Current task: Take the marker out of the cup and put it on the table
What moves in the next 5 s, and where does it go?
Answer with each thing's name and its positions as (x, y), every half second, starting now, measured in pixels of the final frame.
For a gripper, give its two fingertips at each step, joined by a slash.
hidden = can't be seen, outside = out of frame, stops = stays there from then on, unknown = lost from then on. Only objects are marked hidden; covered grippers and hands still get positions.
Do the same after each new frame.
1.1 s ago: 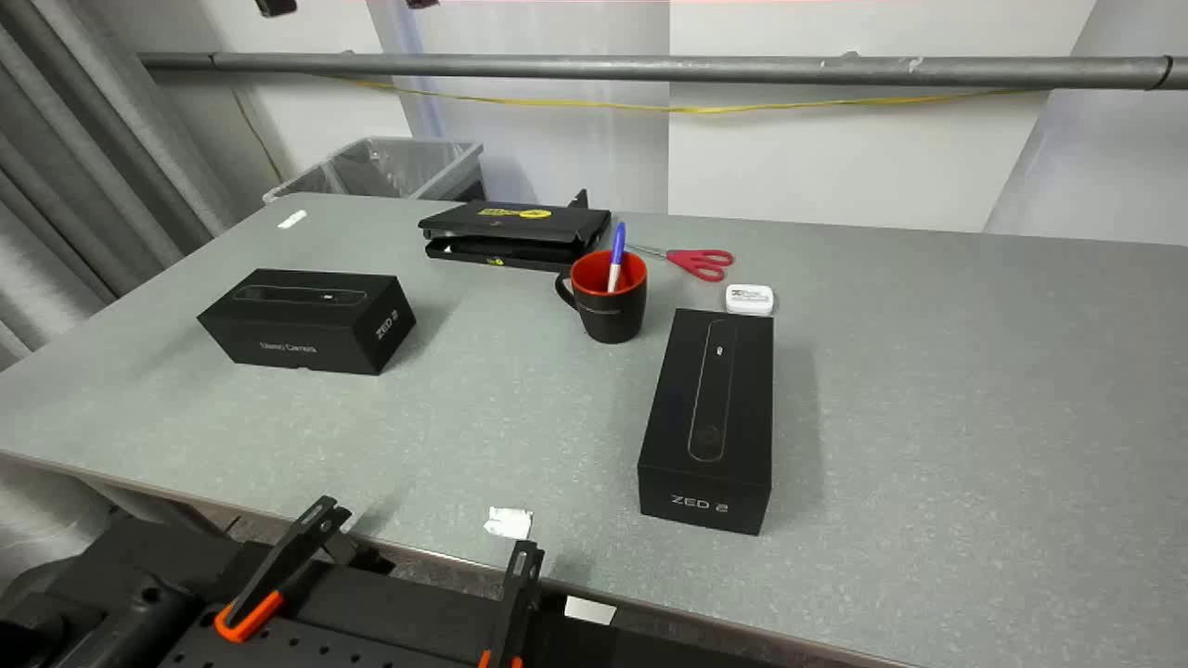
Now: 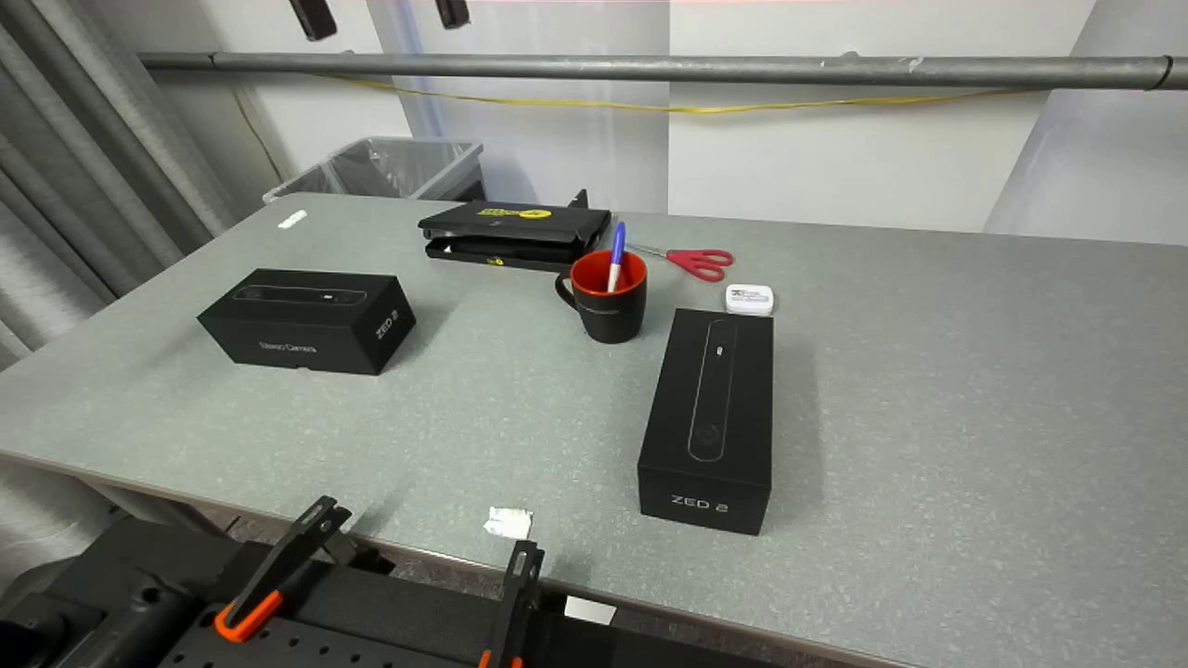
blue-capped marker: (614, 275) (614, 275) (614, 275) (614, 275) (614, 275) (614, 275) (614, 275) (607, 252) (595, 214) (583, 176) (557, 226)
black robot gripper: (321, 37)/(457, 26) (460, 137)/(558, 137) (482, 156)/(576, 158) (508, 182)/(599, 184) (561, 208)/(640, 212) (580, 226)/(653, 230) (586, 241)/(656, 245) (588, 221)/(645, 225) (586, 179)/(625, 183) (585, 137)/(605, 140) (556, 188)/(574, 190)

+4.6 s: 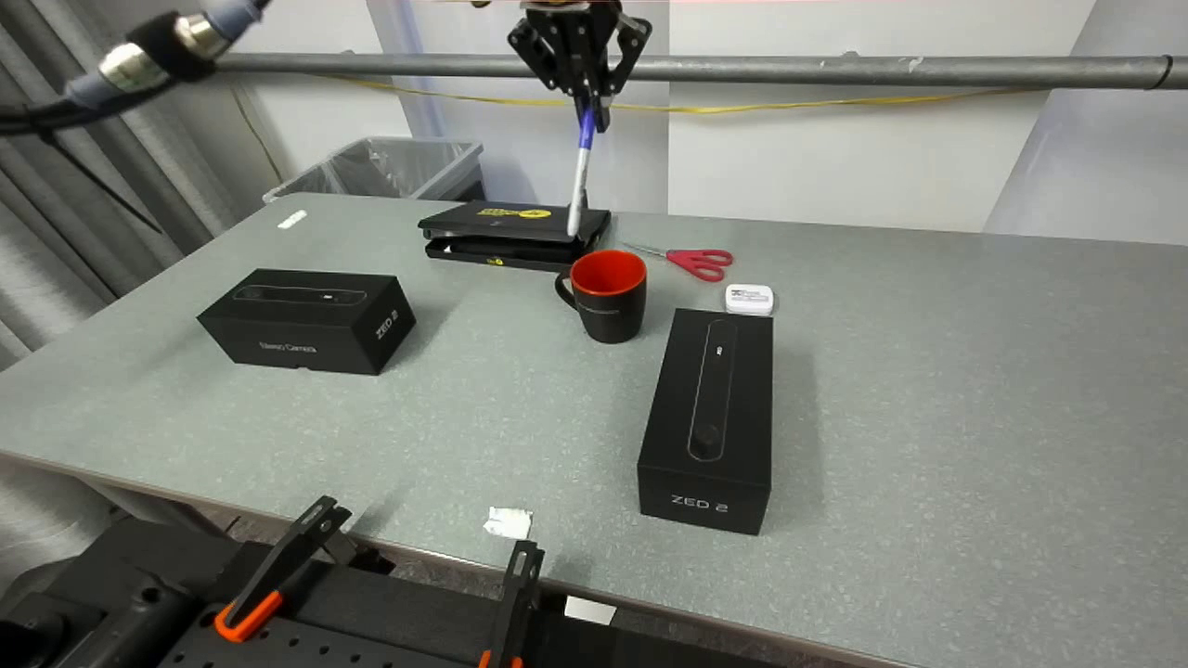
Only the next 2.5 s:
blue-capped marker: (581, 169) (551, 240) (520, 312) (493, 379) (501, 380) (510, 382)
black robot gripper: (585, 128)/(601, 132) (549, 203)/(567, 205) (513, 279)/(532, 277) (478, 349)/(500, 344) (468, 345)/(517, 332) (457, 342)/(534, 320)

